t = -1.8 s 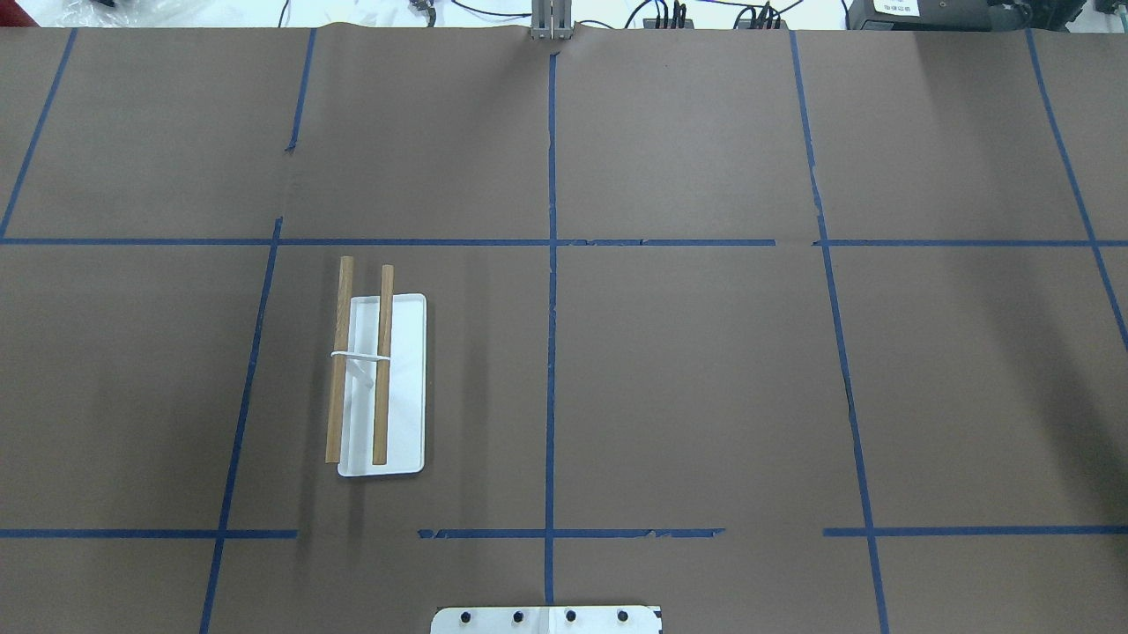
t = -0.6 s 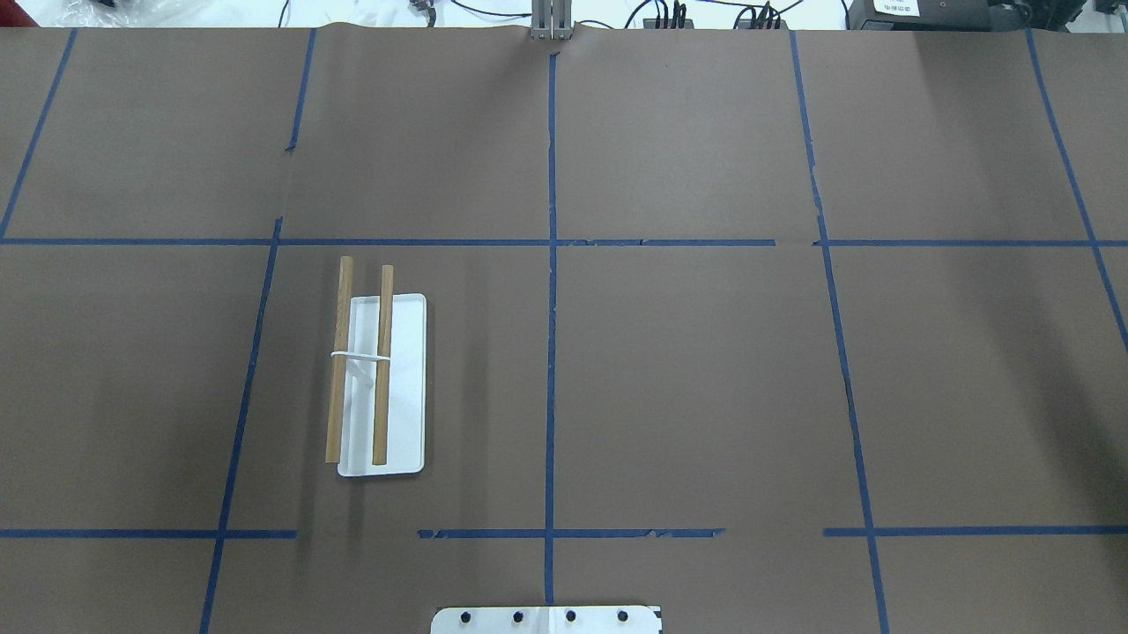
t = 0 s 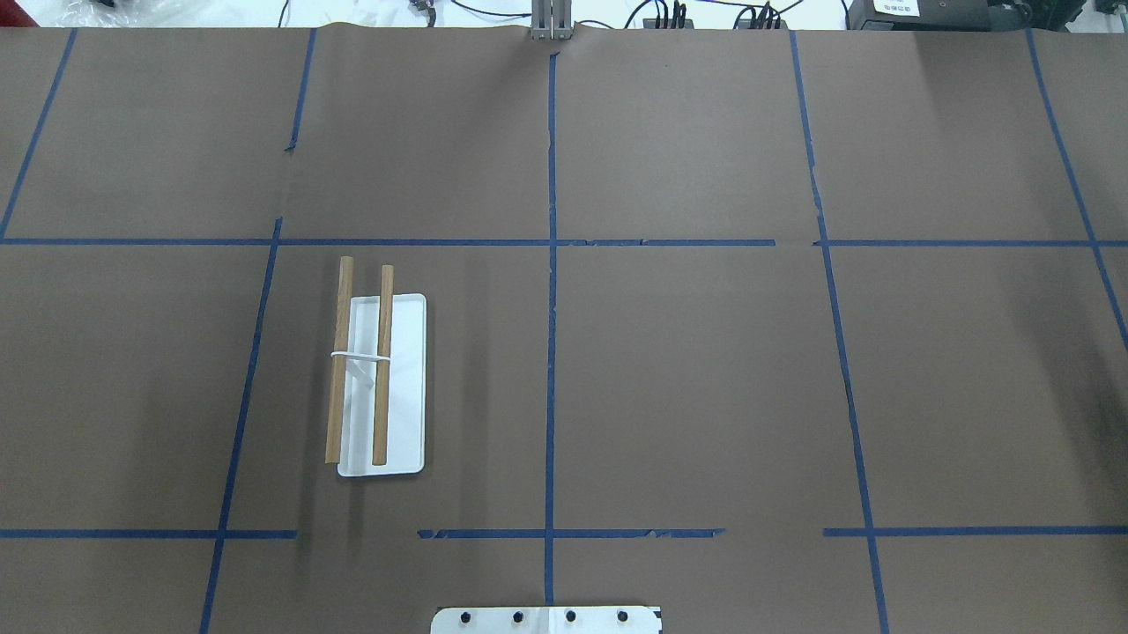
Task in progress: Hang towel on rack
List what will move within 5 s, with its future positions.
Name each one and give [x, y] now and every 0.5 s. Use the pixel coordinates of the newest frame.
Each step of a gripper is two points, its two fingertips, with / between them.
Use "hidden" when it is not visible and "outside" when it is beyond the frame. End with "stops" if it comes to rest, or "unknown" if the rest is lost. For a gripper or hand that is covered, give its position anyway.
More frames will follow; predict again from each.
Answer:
purple towel: hidden hidden hidden hidden hidden [820, 295] [617, 295] [515, 298] [489, 291] [475, 270] [488, 267]
robot's left gripper: outside outside outside outside outside outside [109, 102]/[170, 67] [301, 165]/[352, 94] [398, 209]/[444, 135] [419, 239]/[463, 155] [431, 246]/[468, 170]
robot's right gripper: outside outside outside outside outside [866, 196]/[867, 196] [635, 204]/[636, 205] [515, 207]/[516, 208] [478, 192]/[479, 193] [469, 174]/[470, 175] [462, 163]/[462, 164]

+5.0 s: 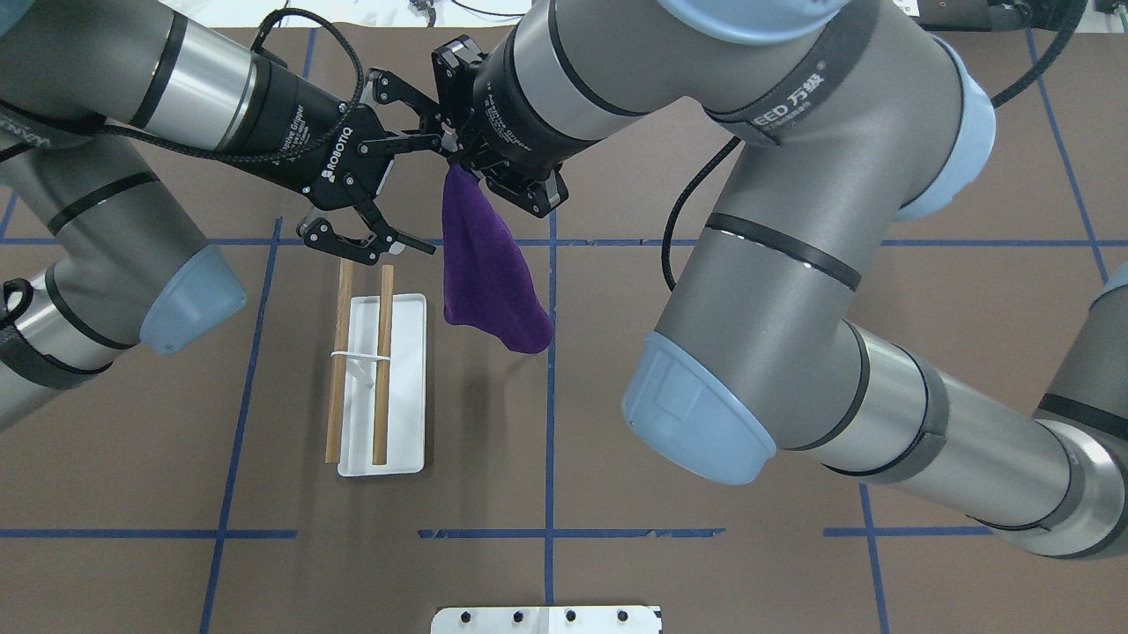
purple towel: [488, 268] [481, 263] [476, 253] [455, 271] [421, 305] [383, 343] [346, 363] [354, 371] [374, 370] stops
robot's left gripper: [430, 246]/[467, 170] [446, 234]/[467, 189] [456, 211]/[457, 209] [439, 224]/[441, 222] [385, 299]/[387, 298] [328, 324]/[330, 323] [248, 344]/[249, 344] [236, 351]/[241, 348] [194, 334]/[241, 310] [79, 270]/[126, 267] outside
robot's right gripper: [462, 164]/[463, 165] [458, 160]/[459, 161] [460, 160]/[461, 163] [527, 118]/[572, 183] [637, 99]/[702, 186] [644, 103]/[709, 186] [644, 105]/[708, 187] [648, 106]/[712, 188] [718, 119]/[781, 191] [874, 143]/[945, 189] [1073, 177]/outside

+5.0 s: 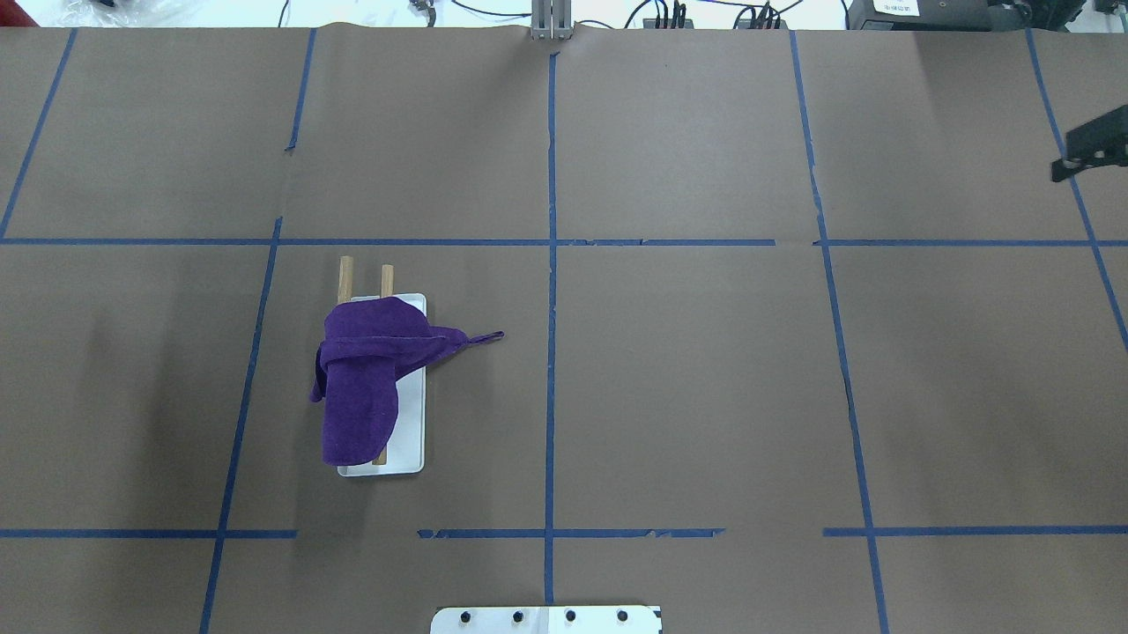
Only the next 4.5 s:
robot's right gripper: [1055, 173]/outside outside outside outside outside outside outside outside stops

